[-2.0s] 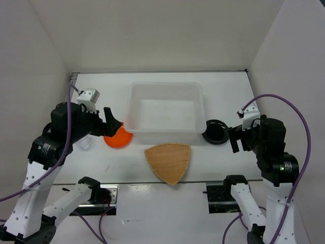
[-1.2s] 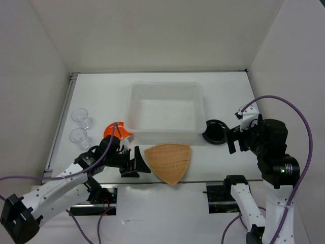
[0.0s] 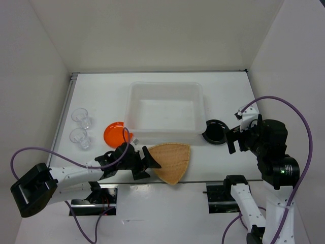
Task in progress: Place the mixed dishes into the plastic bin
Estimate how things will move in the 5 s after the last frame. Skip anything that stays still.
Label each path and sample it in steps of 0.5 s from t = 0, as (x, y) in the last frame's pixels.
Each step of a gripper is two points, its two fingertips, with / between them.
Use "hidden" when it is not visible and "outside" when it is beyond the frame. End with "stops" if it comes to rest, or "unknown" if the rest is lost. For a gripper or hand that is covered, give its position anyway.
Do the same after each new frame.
triangular wicker tray: (169, 161) (169, 161) (172, 151) (177, 132) (176, 104) (179, 99) (180, 112) (181, 111) (178, 110) stops
robot's left gripper: (150, 175)/(160, 166) (154, 172)/(164, 162) (162, 169)/(162, 169) (160, 146)/(161, 145) (166, 103)/(167, 103) (171, 107)/(172, 107) (171, 119)/(172, 119) (169, 118)/(180, 109) (118, 101)/(131, 90) (110, 148)/(122, 135) (110, 159)/(117, 143)
robot's right gripper: (225, 137)/(245, 127) (225, 137)/(245, 128) (226, 137)/(245, 128) (227, 137)/(248, 128) (231, 137)/(253, 131) (236, 135)/(260, 133) stops

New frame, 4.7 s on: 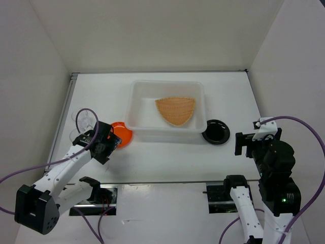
orange plate: (118, 135) (118, 135) (118, 135) (119, 135) (119, 132) (113, 119) (106, 95) (143, 94) (180, 104) (177, 108) (176, 108)
robot's left gripper: (109, 157)/(119, 143) (111, 156)/(116, 140) (113, 151)/(114, 141) (113, 149)/(115, 134) (114, 142)/(114, 139) (108, 131)/(108, 131) (100, 106)/(100, 106) (145, 91)/(145, 91) (168, 106)/(168, 106) (168, 106)/(173, 101) (143, 87)/(157, 82)
robot's right gripper: (237, 135)/(261, 132) (237, 135)/(261, 132) (237, 135)/(260, 132) (236, 135)/(260, 132) (236, 135)/(260, 132) (236, 135)/(260, 132) (236, 135)/(260, 132) (236, 135)/(260, 132) (237, 135)/(261, 132) (238, 135)/(262, 133) (231, 126)/(250, 119)

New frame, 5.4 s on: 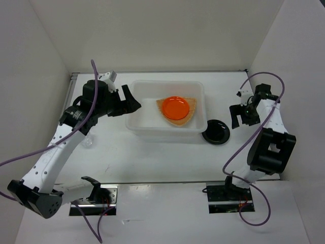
black plate: (216, 132) (216, 132) (213, 132) (222, 126) (219, 98) (196, 93) (176, 100) (176, 105) (176, 108) stops
robot's left gripper: (125, 108)/(140, 105) (118, 116)/(134, 113) (115, 123)/(130, 118) (115, 125)/(130, 119) (111, 124)/(126, 118) (99, 126)/(116, 120) (89, 135)/(106, 126) (84, 139)/(102, 129) (76, 138)/(95, 126) (79, 135)/(94, 121) (85, 128)/(99, 117)
robot's right gripper: (233, 127)/(248, 124) (229, 132)/(240, 134) (220, 130)/(224, 133) (227, 133)/(227, 133) (243, 91)/(243, 91) (190, 91)/(190, 91) (185, 94)/(185, 94) (182, 99)/(188, 95) (198, 95)/(209, 89) (220, 123)/(236, 120) (220, 122)/(236, 119)

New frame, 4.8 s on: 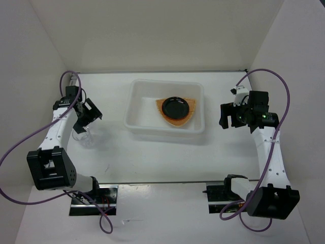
clear plastic cup: (83, 138) (83, 138) (86, 136) (94, 111) (130, 82) (142, 88) (146, 98) stops
robot's left gripper: (86, 130)/(100, 118) (85, 132)/(99, 122) (91, 130)/(94, 128) (95, 113)/(95, 113) (134, 58)/(134, 58) (147, 92)/(147, 92) (154, 98)/(154, 98) (135, 84)/(150, 82) (75, 104)/(91, 97) (76, 115)/(90, 108) (85, 117)/(95, 112)
robot's right gripper: (220, 122)/(235, 119) (220, 122)/(236, 119) (220, 122)/(236, 119) (220, 122)/(236, 119) (220, 122)/(236, 119) (220, 121)/(236, 118) (220, 121)/(236, 118) (221, 121)/(237, 118) (222, 121)/(238, 118) (225, 121)/(241, 119) (226, 121)/(243, 120)

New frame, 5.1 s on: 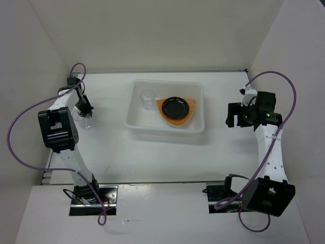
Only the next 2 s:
clear plastic cup: (83, 118) (92, 104) (136, 95) (142, 112) (149, 114)
robot's left gripper: (90, 117)/(91, 116) (95, 89)/(96, 88) (143, 96)/(145, 96) (149, 116)/(150, 116) (148, 110)/(158, 113)

